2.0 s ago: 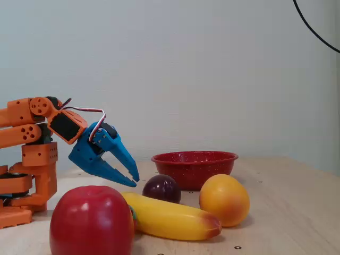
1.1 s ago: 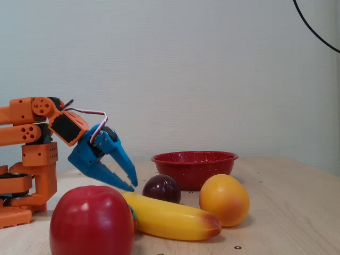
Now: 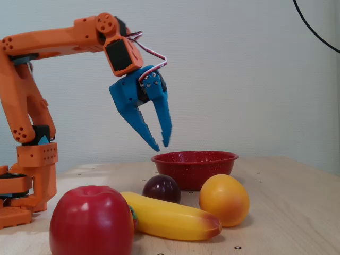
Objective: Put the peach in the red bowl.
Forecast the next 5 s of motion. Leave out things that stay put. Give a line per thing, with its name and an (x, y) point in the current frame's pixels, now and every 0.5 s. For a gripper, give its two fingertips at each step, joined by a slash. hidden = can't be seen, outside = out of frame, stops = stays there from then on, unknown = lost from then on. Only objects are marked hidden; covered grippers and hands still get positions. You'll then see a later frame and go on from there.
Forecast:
blue robot gripper: (158, 150)/(166, 146) (155, 161)/(222, 132) (172, 188)/(252, 145) (181, 201)/(265, 163) (186, 206)/(272, 171) (189, 208)/(276, 177) (193, 210)/(280, 181) (197, 210)/(283, 180) (197, 210)/(283, 181) (197, 210)/(278, 191) (197, 210)/(266, 205)

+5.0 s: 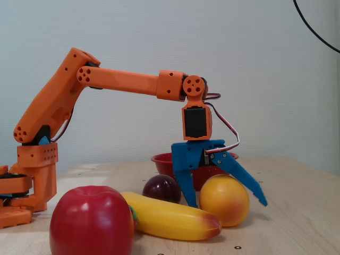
yellow-orange peach: (224, 200) (225, 201) (226, 201) (224, 194) (213, 155) (201, 116) (189, 92) (183, 124) (188, 145) (196, 159) (206, 165)
blue robot gripper: (197, 210)/(266, 205) (198, 210)/(264, 205) (200, 210)/(262, 205) (200, 203)/(258, 196) (194, 169)/(241, 153) (188, 134)/(225, 110) (181, 113)/(209, 83) (173, 141)/(199, 118) (176, 159)/(202, 137) (177, 161)/(206, 135) (187, 135)/(206, 120)

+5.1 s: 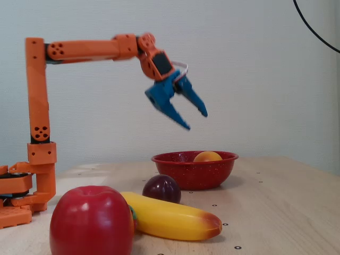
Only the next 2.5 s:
yellow-orange peach: (208, 166) (200, 168) (204, 167) (207, 166) stops
blue robot gripper: (189, 129)/(206, 116) (172, 131)/(176, 125) (162, 147)/(165, 142) (152, 163)/(154, 158) (142, 177)/(144, 172) (135, 186)/(138, 181)

